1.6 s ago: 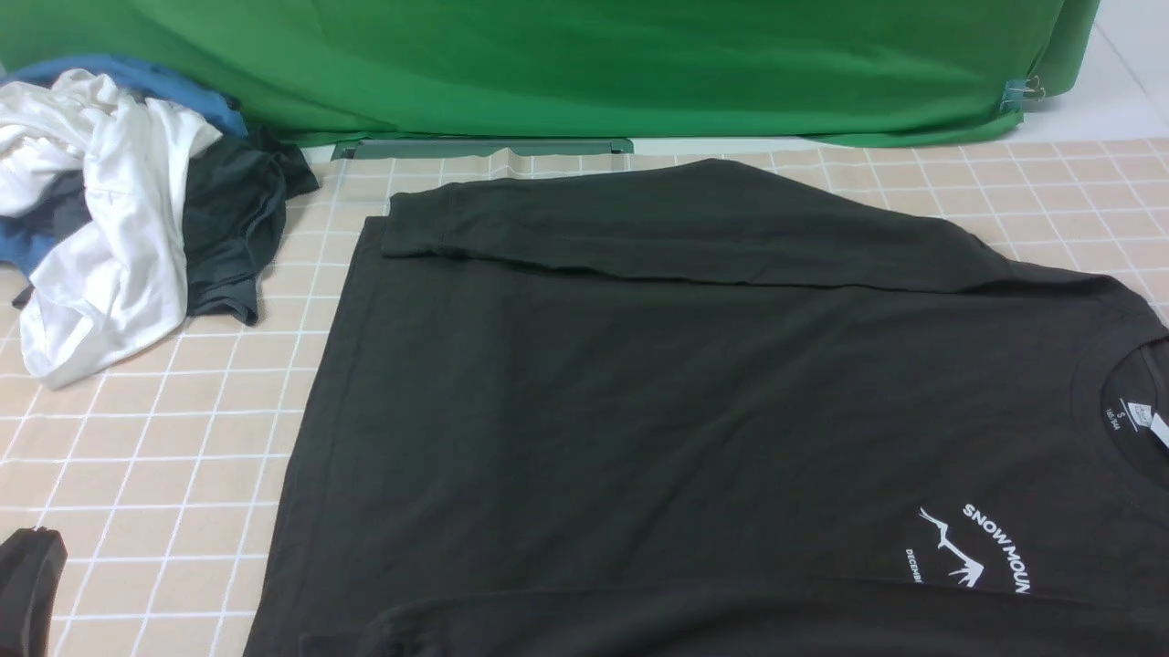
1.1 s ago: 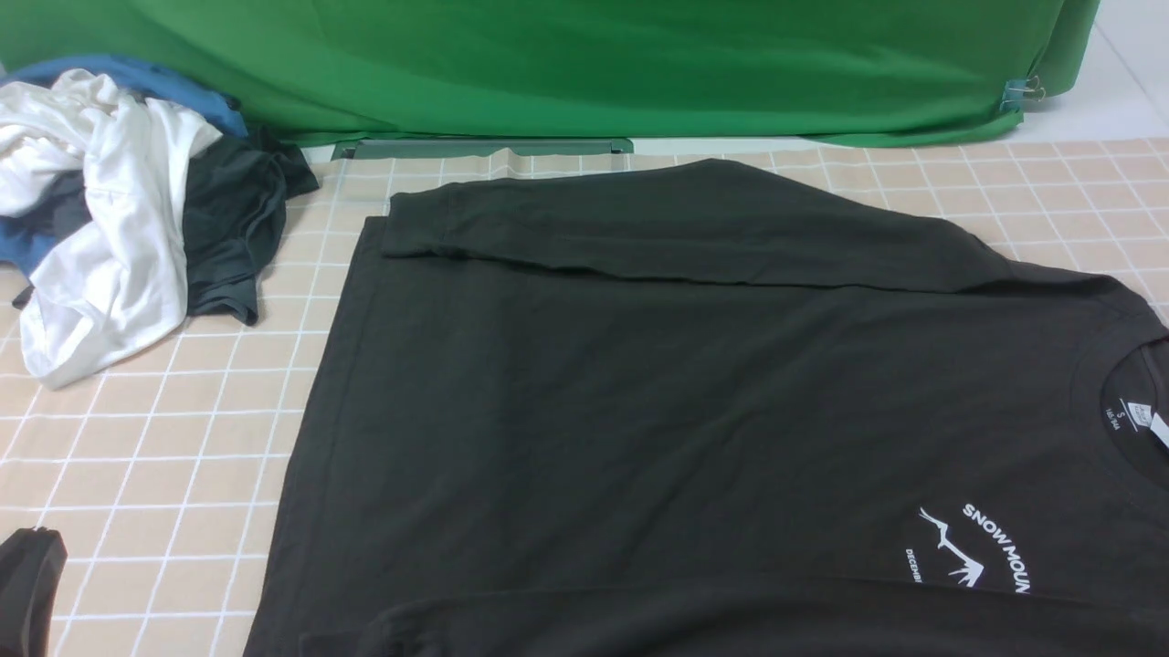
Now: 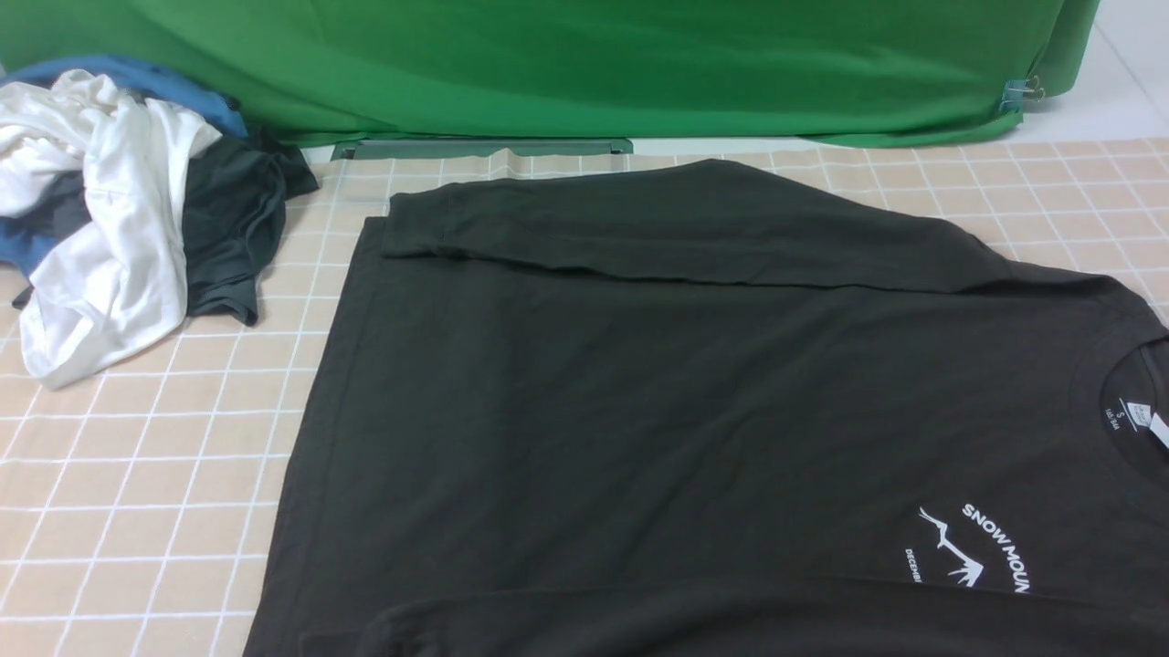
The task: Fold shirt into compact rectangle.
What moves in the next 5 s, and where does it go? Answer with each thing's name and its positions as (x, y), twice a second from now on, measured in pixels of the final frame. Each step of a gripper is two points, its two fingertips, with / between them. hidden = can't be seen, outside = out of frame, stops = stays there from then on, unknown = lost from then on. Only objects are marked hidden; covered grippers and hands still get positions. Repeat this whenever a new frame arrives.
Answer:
robot's left gripper: outside (160, 490)/(163, 490) (317, 606)/(321, 607) (295, 612)/(360, 647) outside (337, 428)/(342, 431) (330, 321)/(335, 324) (329, 342)/(350, 356) (339, 213)/(374, 207) (373, 218)/(419, 213) (401, 231)/(425, 230)
robot's right gripper: outside outside (1063, 473)/(1070, 469) (947, 488)/(952, 483) stops

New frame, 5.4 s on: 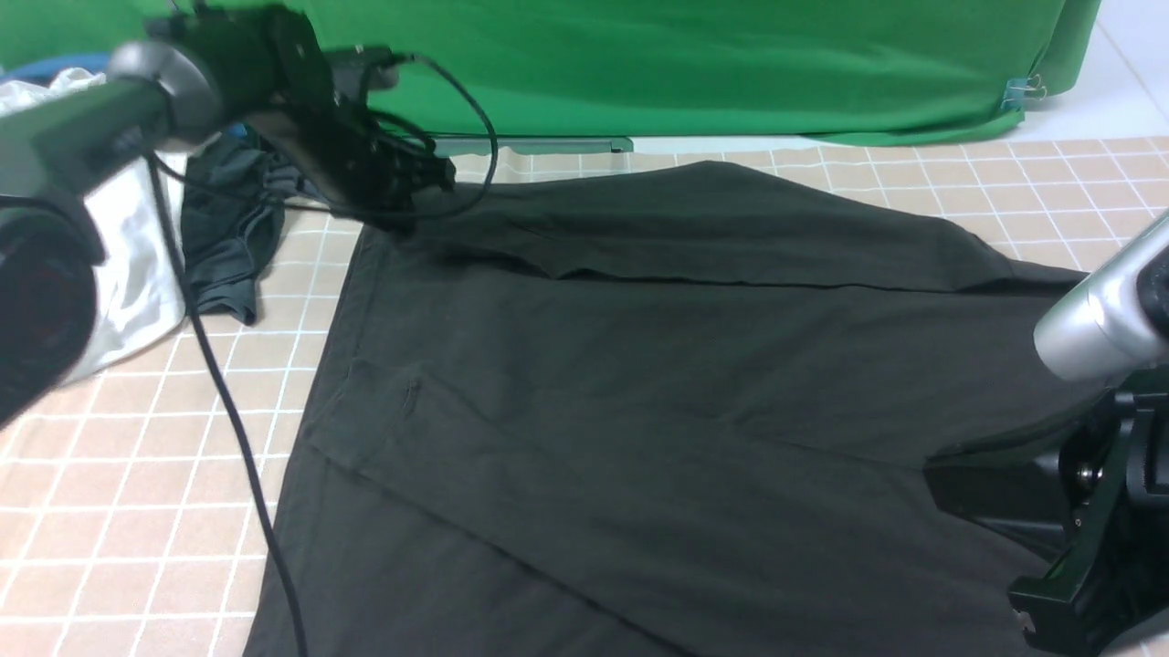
robot's left gripper: (403, 218)/(407, 218) (373, 202)/(377, 202) (336, 358)/(341, 357) (290, 433)/(321, 434) (300, 330)/(302, 330) outside outside outside outside outside outside
robot's right gripper: (941, 484)/(951, 475) (955, 469)/(965, 460) (980, 442)/(991, 431) (1016, 397)/(1025, 392) (1149, 346)/(1155, 345) (1104, 460)/(1109, 459) (1077, 402)/(1083, 401) (1071, 390)/(1077, 389) (1075, 416)/(1080, 415) (1063, 515)/(1070, 512) (953, 479)/(964, 472)

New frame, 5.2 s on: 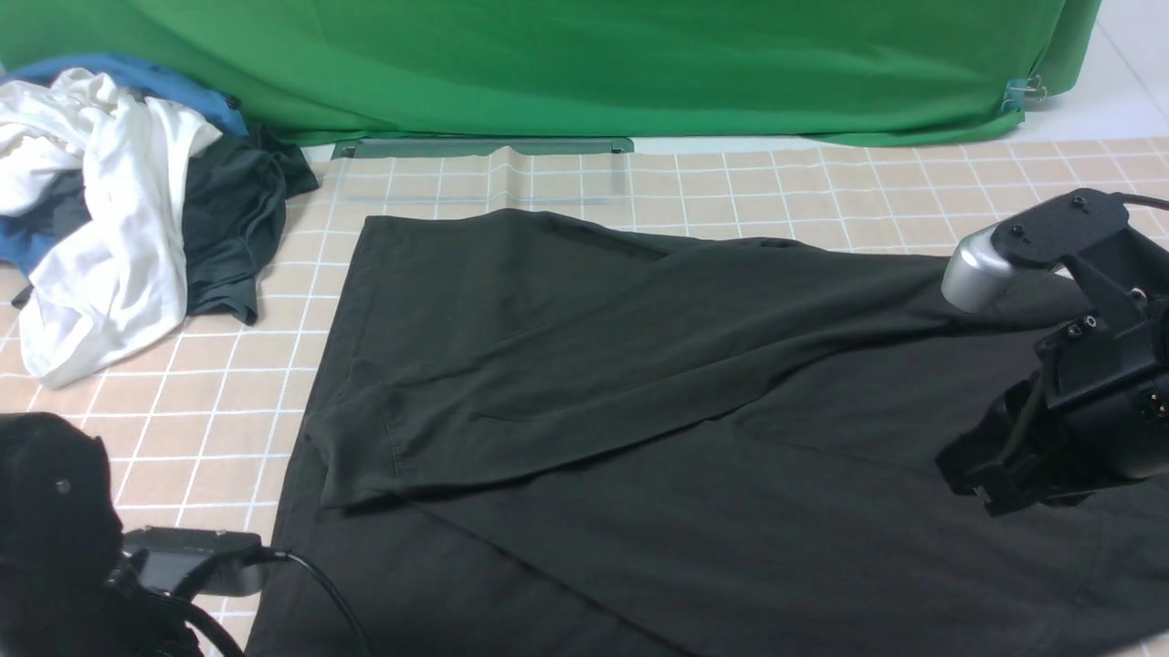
robot's right gripper: (950, 472)/(961, 465) (947, 467)/(960, 458) (1013, 521)/(1031, 510) (1019, 640)/(1067, 608) (984, 590)/(1032, 561) (975, 568)/(1022, 540) (988, 588)/(1034, 557) (1010, 614)/(1056, 582) (991, 596)/(1038, 567) stops

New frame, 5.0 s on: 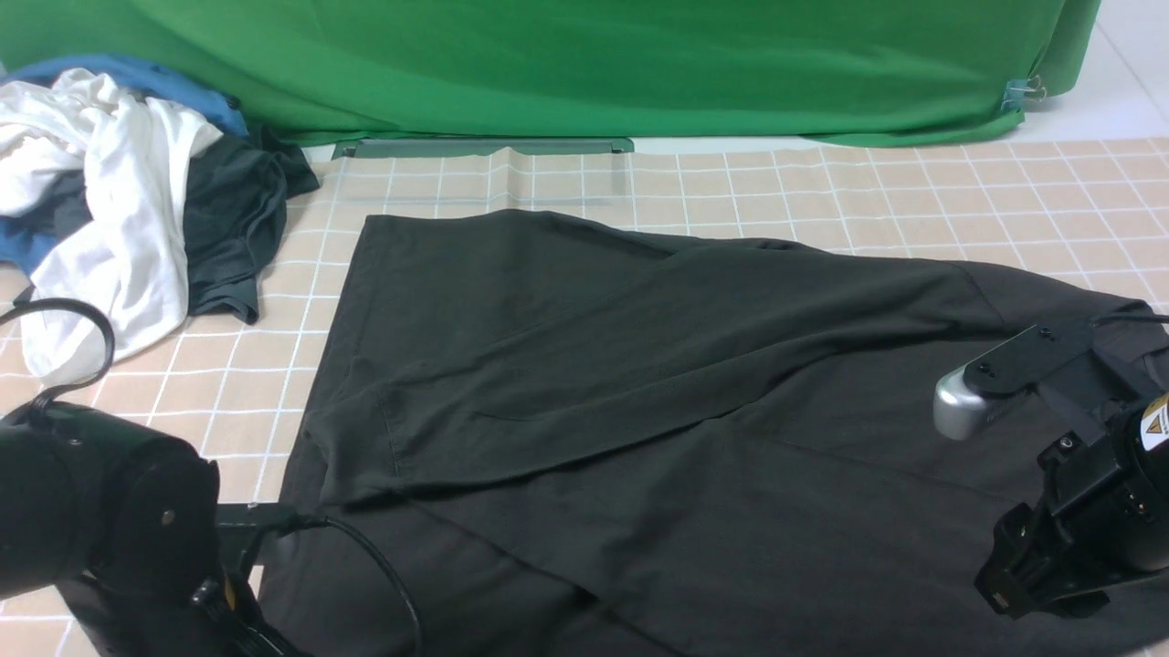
dark long-sleeve shirt: (712, 460) (708, 461) (700, 465) (706, 439) (711, 402) (706, 357) (703, 329) stops
robot's left gripper: outside outside outside (214, 653)/(221, 653) (294, 342)/(300, 340) (361, 184)/(365, 183) (381, 206)/(385, 204) (343, 132)/(369, 126) (491, 260)/(493, 260) (462, 197)/(464, 197) (391, 311)/(394, 311)
robot's right gripper: (989, 594)/(1034, 561) (999, 625)/(1048, 587) outside outside (964, 483)/(969, 476) (903, 293)/(907, 289) (840, 237)/(856, 222) (810, 188)/(815, 185) (723, 278)/(726, 277) (780, 209)/(784, 207) (1013, 252)/(1019, 252)

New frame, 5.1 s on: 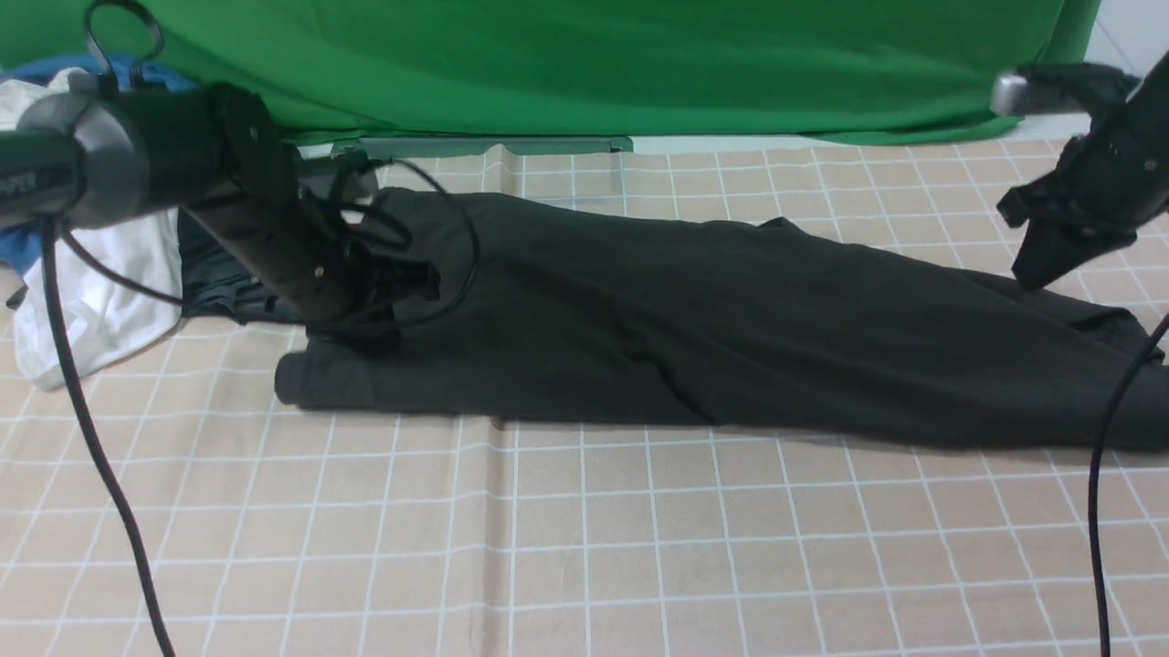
robot's left gripper: (390, 344)/(392, 344) (365, 359)/(367, 359) (364, 359)/(367, 359) (366, 362)/(369, 362) (332, 274)/(335, 274) (320, 193)/(337, 190) (352, 237)/(394, 236) (355, 244)/(396, 246) (373, 255)/(376, 255) (314, 228)/(316, 229) (286, 206)/(319, 211)
robot's right gripper: (1018, 278)/(1030, 277) (962, 319)/(1002, 309) (1002, 275)/(1007, 274) (1005, 266)/(1018, 262) (1136, 214)/(1145, 211) (1068, 263)/(1073, 263) (1038, 256)/(1043, 255) (1038, 255)/(1042, 254) (1038, 255)/(1042, 254) (1037, 256)/(1043, 256) (1041, 278)/(1062, 276)

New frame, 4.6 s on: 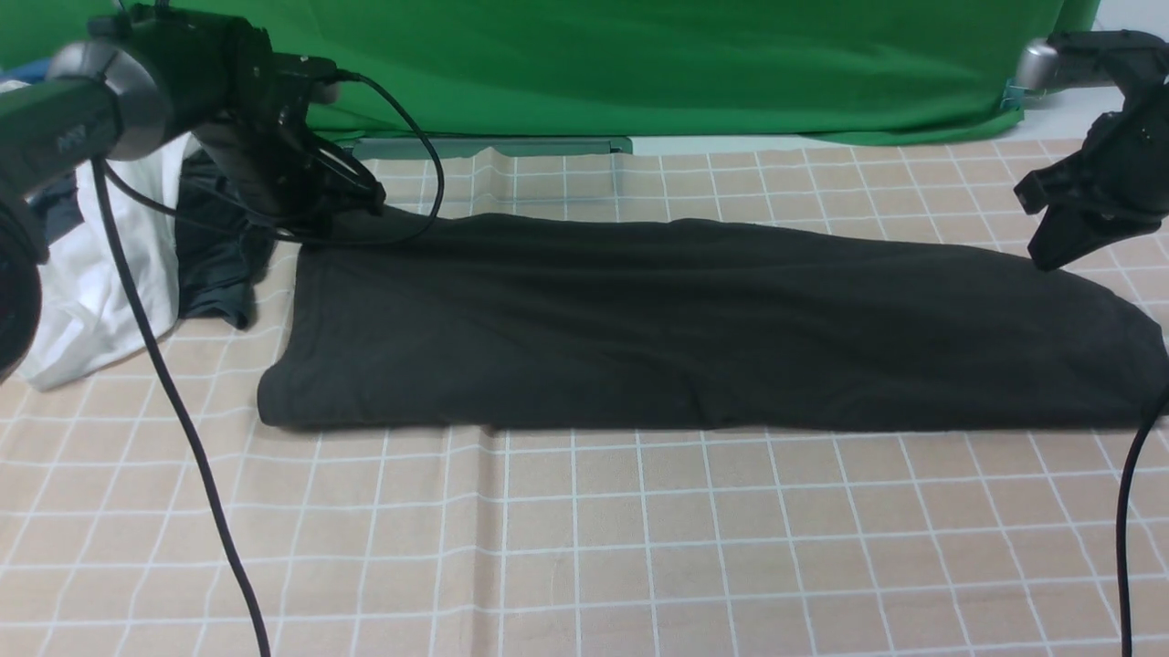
dark long-sleeve shirt: (701, 327) (702, 328) (703, 329) (703, 330) (703, 330) (703, 330) (703, 330) (713, 338) (723, 345) stops
robot's left gripper: (317, 230)/(320, 230) (294, 206)/(319, 209) (328, 367)/(330, 367) (328, 379)/(329, 379) (328, 380)/(329, 380) (328, 380)/(329, 380) (327, 381)/(329, 382) (327, 383)/(329, 383) (315, 365)/(317, 365) (274, 303)/(277, 303) (253, 304)/(256, 304)
robot's right gripper: (1037, 258)/(1044, 257) (1062, 284)/(1090, 281) outside (1128, 397)/outside outside outside (1123, 417)/outside outside outside (1117, 361)/outside (1142, 371)/(1155, 372)

